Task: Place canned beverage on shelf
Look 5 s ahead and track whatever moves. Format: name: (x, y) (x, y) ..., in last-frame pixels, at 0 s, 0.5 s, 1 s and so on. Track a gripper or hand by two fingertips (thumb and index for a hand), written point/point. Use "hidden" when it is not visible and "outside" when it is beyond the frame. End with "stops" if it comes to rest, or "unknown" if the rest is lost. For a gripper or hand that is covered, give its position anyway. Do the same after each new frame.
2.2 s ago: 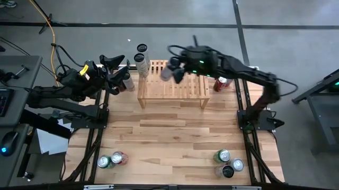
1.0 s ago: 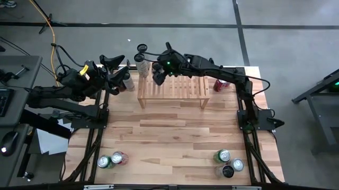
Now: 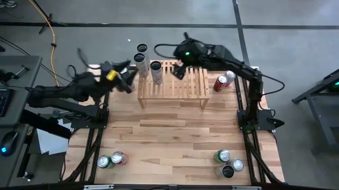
tall white can with black lid: (157, 73) (157, 73) (157, 73) (157, 73) (157, 69) (155, 63) (154, 63) (156, 66) stops
robot's left gripper: (132, 62)/(140, 70) (148, 78)/(155, 86) (148, 72)/(156, 80) (152, 67)/(160, 74) (155, 66)/(162, 72) (149, 56)/(156, 60) (150, 58)/(157, 62) (151, 61)/(159, 65) (151, 60)/(160, 65) (151, 57)/(161, 62) (151, 46)/(162, 54)
robot's right gripper: (174, 64)/(181, 53) (201, 52)/(211, 42) (221, 66)/(231, 61) (219, 72)/(229, 67) (219, 72)/(229, 66) (218, 71)/(228, 66) (216, 72)/(226, 67) stops

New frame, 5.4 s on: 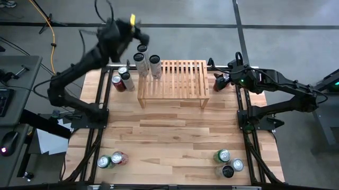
hand on the left: outside outside outside (120, 178)/(120, 172) (117, 182)/(117, 175) (119, 179)/(119, 172) (120, 180)/(122, 174) (120, 183)/(122, 177) (117, 186)/(119, 179) (111, 187)/(114, 180) outside
robot's left gripper: (136, 17)/(140, 19) (145, 26)/(145, 26) (144, 36)/(144, 36) (144, 42)/(144, 42) (143, 46)/(143, 46) (145, 41)/(145, 41) (149, 41)/(149, 41) (148, 44)/(148, 44) (147, 46)/(147, 46) (144, 40)/(144, 40) (134, 39)/(134, 39)
robot's right gripper: (214, 74)/(224, 68) (214, 75)/(223, 70) (212, 76)/(222, 72) (208, 79)/(217, 74) stops

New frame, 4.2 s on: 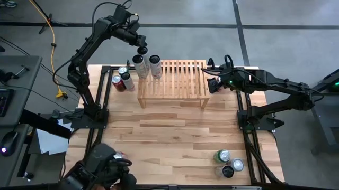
hand on the left: (115, 187)/(118, 180) (109, 186)/(111, 179) outside outside outside outside outside outside outside outside outside
robot's left gripper: (146, 46)/(146, 46) (141, 39)/(141, 39) (125, 45)/(125, 45) (126, 64)/(126, 64) (132, 64)/(132, 64) (133, 65)/(133, 65) (131, 69)/(131, 69) (132, 73)/(132, 73) (136, 71)/(136, 71) (137, 72)/(137, 72) (137, 73)/(137, 73)

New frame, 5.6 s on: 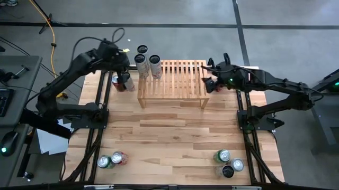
robot's left gripper: (130, 68)/(130, 68) (117, 63)/(117, 63) (106, 62)/(106, 62) (108, 61)/(108, 61) (108, 61)/(108, 61) (108, 61)/(108, 61) (108, 61)/(108, 61) (111, 61)/(111, 61) (112, 60)/(112, 60) (123, 65)/(123, 65) (126, 69)/(126, 69)
robot's right gripper: (202, 78)/(210, 73) (174, 75)/(174, 75) (162, 74)/(162, 74) (162, 73)/(162, 73) (161, 73)/(161, 73) (160, 72)/(160, 72) (158, 72)/(158, 72) (158, 73)/(158, 73) (176, 79)/(176, 79) (204, 82)/(204, 82) (209, 80)/(209, 80)

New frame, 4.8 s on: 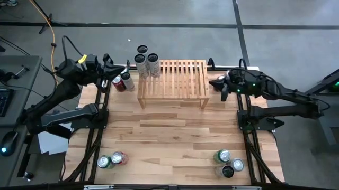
tall white can with black lid: (128, 82) (128, 82) (128, 82) (128, 82) (128, 82) (128, 82) (128, 82) (128, 82) (124, 85) (121, 89) (117, 90)
robot's left gripper: (126, 68)/(126, 68) (126, 70)/(126, 70) (126, 66)/(126, 66) (126, 66)/(130, 73) (118, 72)/(126, 79) (121, 73)/(129, 79) (122, 74)/(131, 79) (123, 75)/(131, 80) (118, 78)/(125, 82) (113, 85)/(119, 89) (106, 82)/(112, 86)

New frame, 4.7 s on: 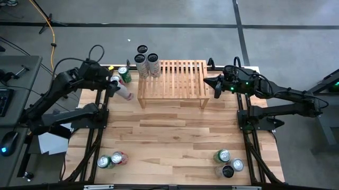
tall white can with black lid: (121, 90) (114, 89) (117, 91) (120, 88) (124, 85) (141, 89) (156, 93) (165, 98) (174, 103) (173, 104) (174, 108)
robot's left gripper: (113, 84)/(119, 88) (104, 82)/(110, 86) (105, 83)/(110, 87) (108, 80)/(111, 84) (111, 77)/(112, 82) (121, 76)/(120, 81) (154, 81)/(154, 89) (164, 83)/(162, 94) (168, 95)/(164, 105) stops
robot's right gripper: (204, 79)/(204, 79) (204, 79)/(204, 79) (204, 79)/(204, 79) (203, 78)/(203, 78) (203, 78)/(203, 78) (203, 78)/(203, 78) (199, 76)/(199, 73) (191, 91)/(191, 82) (181, 100)/(178, 91) (177, 111)/(173, 103) (177, 116)/(173, 108)

